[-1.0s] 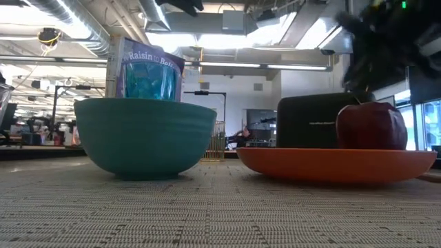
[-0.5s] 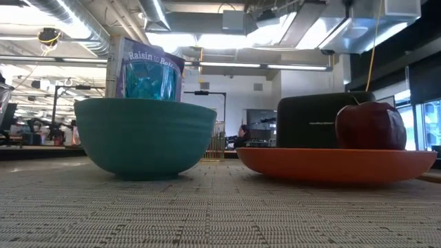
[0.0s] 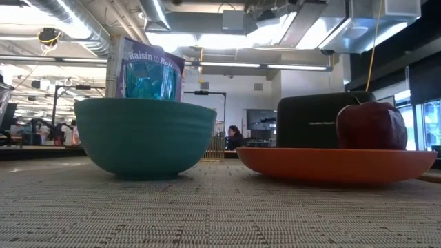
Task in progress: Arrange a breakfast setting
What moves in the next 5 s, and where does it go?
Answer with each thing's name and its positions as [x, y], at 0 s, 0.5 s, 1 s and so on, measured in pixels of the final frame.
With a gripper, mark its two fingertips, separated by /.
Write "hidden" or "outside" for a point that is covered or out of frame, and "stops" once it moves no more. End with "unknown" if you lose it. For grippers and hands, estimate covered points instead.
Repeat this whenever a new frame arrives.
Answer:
robot's left gripper: outside outside outside [110, 8]/[110, 7] [114, 16]/[114, 16] [116, 25]/[116, 25] [112, 25]/[112, 25] [112, 26]/[112, 26] [109, 27]/[109, 27] [108, 46]/[108, 46] [99, 59]/[98, 59]
robot's right gripper: outside outside outside [329, 5]/[329, 5] [337, 12]/[337, 12] [344, 16]/[344, 16] [344, 21]/[344, 21] [364, 22]/[364, 22] [365, 35]/[365, 35] [360, 52]/[360, 52] [355, 46]/[355, 46]

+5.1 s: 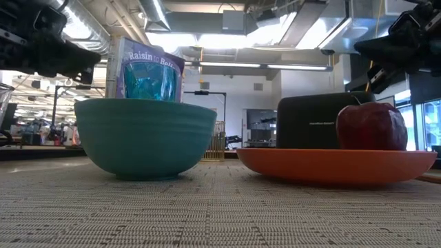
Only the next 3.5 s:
robot's right gripper: [355, 47]/[355, 47] [359, 60]/[359, 60] stops

